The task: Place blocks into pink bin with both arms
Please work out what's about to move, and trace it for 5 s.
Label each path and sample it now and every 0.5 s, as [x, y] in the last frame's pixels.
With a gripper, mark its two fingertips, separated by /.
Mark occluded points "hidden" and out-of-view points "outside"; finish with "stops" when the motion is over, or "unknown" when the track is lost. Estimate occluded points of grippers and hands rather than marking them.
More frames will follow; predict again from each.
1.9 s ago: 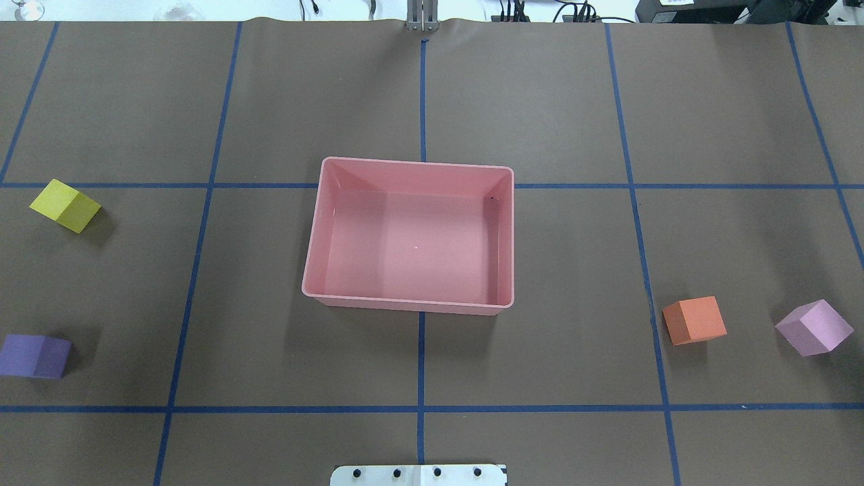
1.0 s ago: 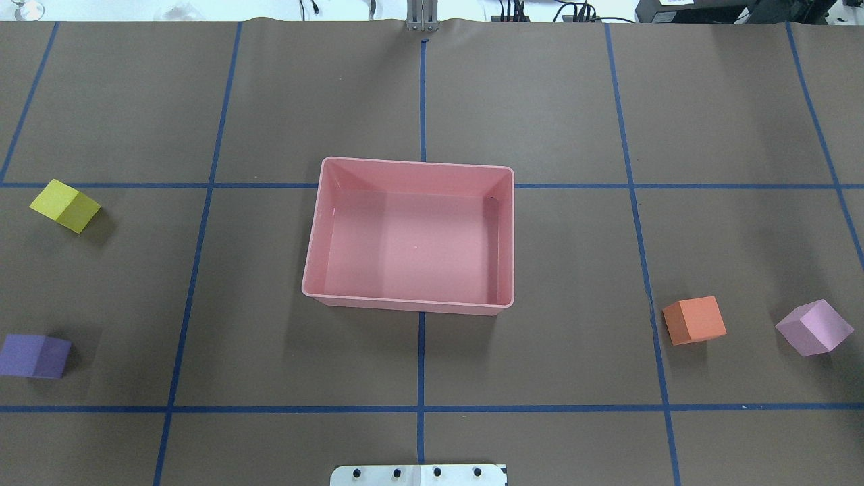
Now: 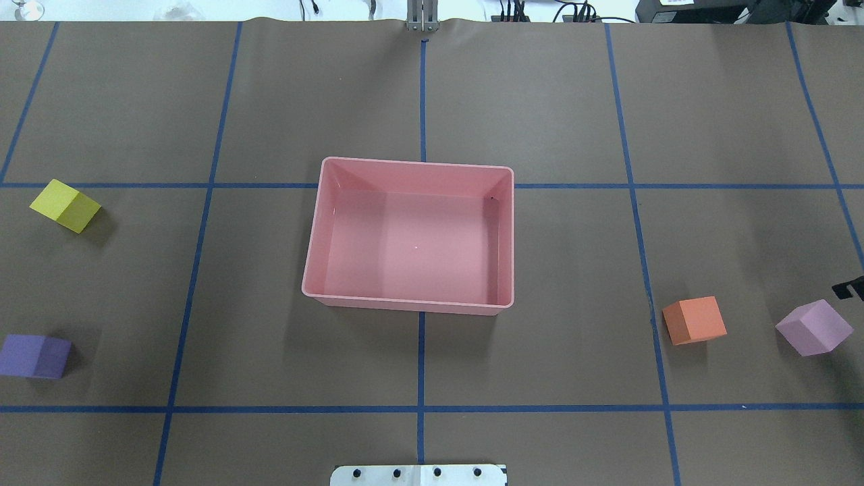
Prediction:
light pink block: [814, 328] [813, 328] [811, 325] [789, 297] [768, 270] [716, 233] [610, 212] [543, 216] [478, 241] [468, 249] [454, 249]
robot's left gripper: outside outside outside outside outside outside outside outside/[32, 284] outside/[27, 315] outside/[50, 333] [8, 344]/[61, 340]
robot's right gripper: [829, 300]/[862, 276] [810, 319]/[841, 291] [807, 336]/[836, 309] [808, 342]/[832, 321] [787, 313]/[808, 300] [708, 238]/[734, 235] [588, 211]/[617, 216] [480, 226]/[512, 234] [450, 243]/[481, 252] stops

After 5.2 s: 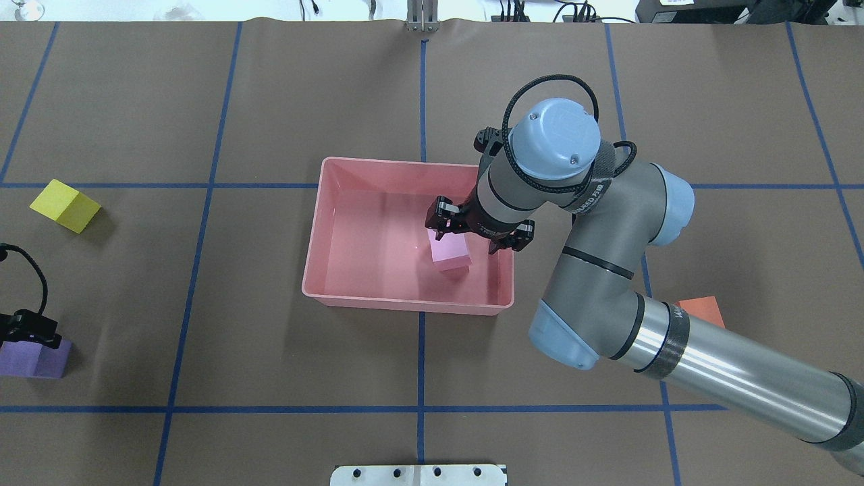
purple block: [34, 356] [42, 352] [91, 324] [208, 234] [301, 195] [343, 194] [361, 204] stops
orange block: [694, 320] hidden [694, 320] [694, 320] [694, 320] [693, 319] [691, 317] [677, 275] [592, 229] [515, 238] [464, 274]
robot's left gripper: [7, 345]/[60, 341] [19, 346]/[56, 344] [79, 313]/[107, 309] [195, 219]/[224, 209] [287, 184]/[317, 169] [335, 197]/[364, 183] [334, 213]/[372, 196] [236, 219]/[289, 205] [97, 193]/[148, 201] [44, 168]/[89, 185] [34, 164]/[72, 187]
robot's right gripper: [440, 237]/[488, 249] [475, 211]/[528, 228] [636, 218]/[687, 232] [695, 262]/[748, 267] [677, 299]/[727, 298] [671, 317]/[721, 313] [672, 319]/[711, 315] [672, 279]/[704, 281] [568, 200]/[603, 207] [483, 228]/[520, 237] [445, 263]/[481, 271]

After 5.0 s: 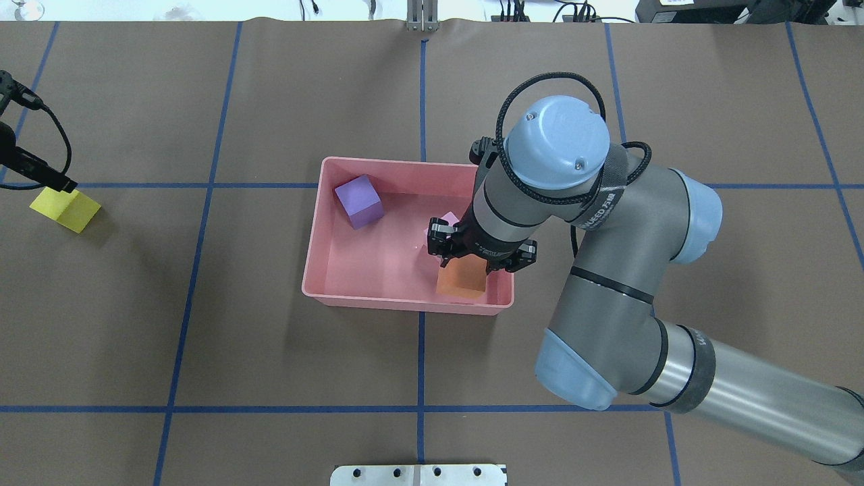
yellow block: [65, 207] [65, 207] [67, 209] [67, 209] [85, 199] [156, 176] [272, 172] [344, 229] [370, 265] [360, 261] [360, 261]
robot's left gripper: [34, 164]/[72, 187] [37, 168]/[76, 189] [54, 183]/[89, 199] [49, 186]/[85, 201] [66, 185]/[89, 193] [131, 148]/[156, 146] [274, 163]/[297, 152] [346, 237]/[374, 225] [288, 229]/[332, 214] [114, 208]/[155, 204] outside/[16, 227]
robot's right gripper: [445, 264]/[481, 272] [440, 279]/[477, 286] [428, 247]/[485, 261] [496, 177]/[554, 201] [630, 170]/[686, 190] [768, 184]/[827, 190] [839, 191]/outside [848, 194]/outside [857, 201]/outside outside outside

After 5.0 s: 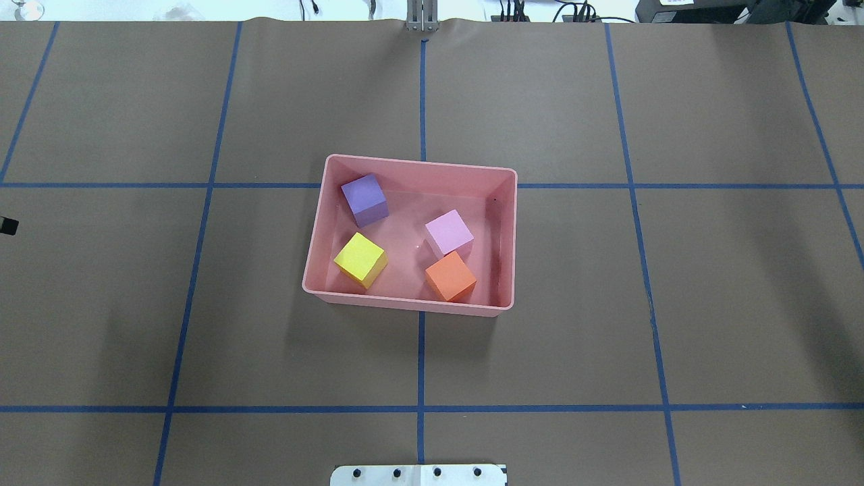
robot's left gripper: outside/[11, 228] outside outside outside outside outside outside stops

